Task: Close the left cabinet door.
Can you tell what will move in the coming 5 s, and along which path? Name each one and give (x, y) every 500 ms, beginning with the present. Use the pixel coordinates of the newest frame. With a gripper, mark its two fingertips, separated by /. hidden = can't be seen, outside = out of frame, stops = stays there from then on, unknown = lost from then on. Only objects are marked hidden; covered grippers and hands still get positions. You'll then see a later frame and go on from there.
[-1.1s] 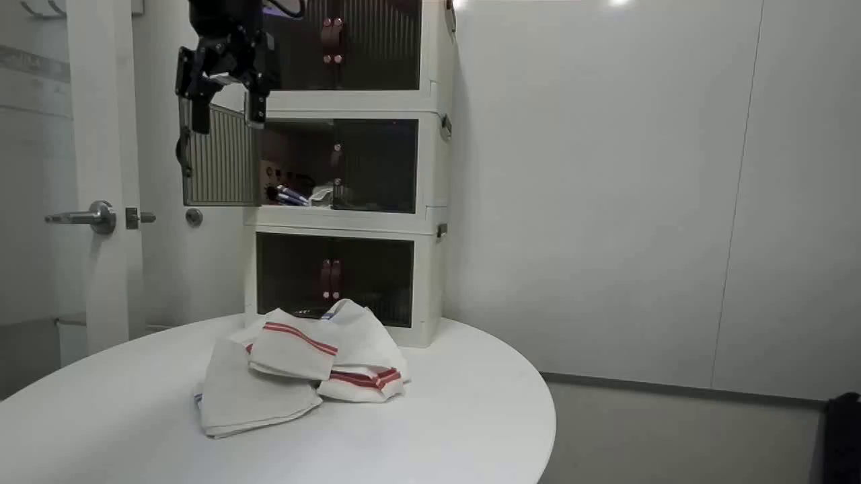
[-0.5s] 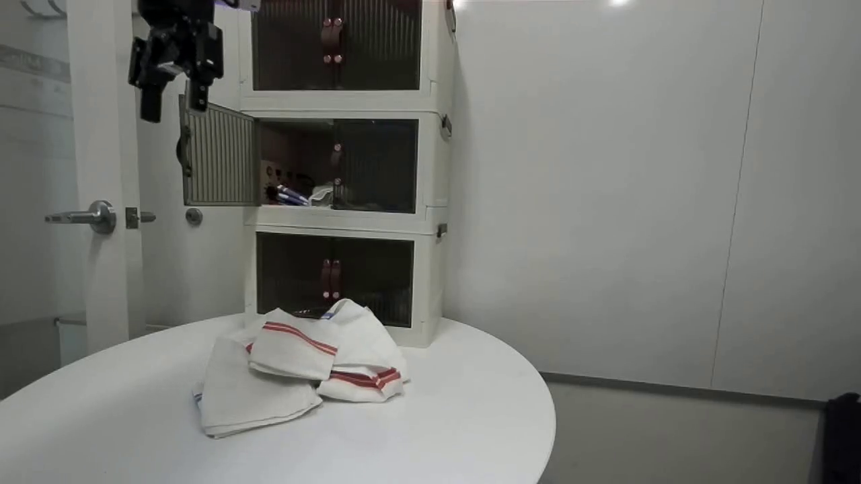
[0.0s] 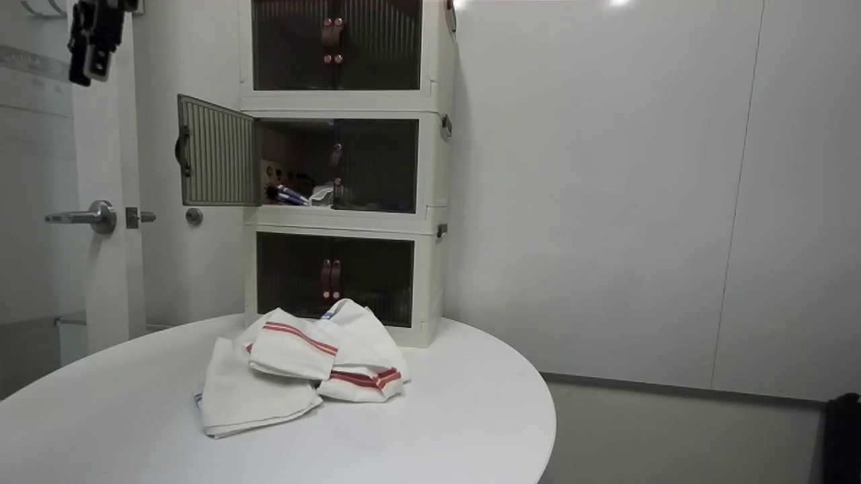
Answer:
ribbed translucent cabinet door: (218, 155) (218, 155) (218, 155) (225, 155) (244, 156) (260, 158) (274, 160) (285, 161) (295, 163) stops
gripper: (98, 81)/(82, 86) (91, 80)/(96, 81) (132, 101)/(146, 95) (180, 118)/(192, 111) (220, 131)/(229, 124) (257, 132)/(255, 129) (273, 154)/(262, 154) (299, 158)/(282, 161) (313, 160)/(293, 164) (311, 159)/(290, 164) (274, 151)/(248, 161)

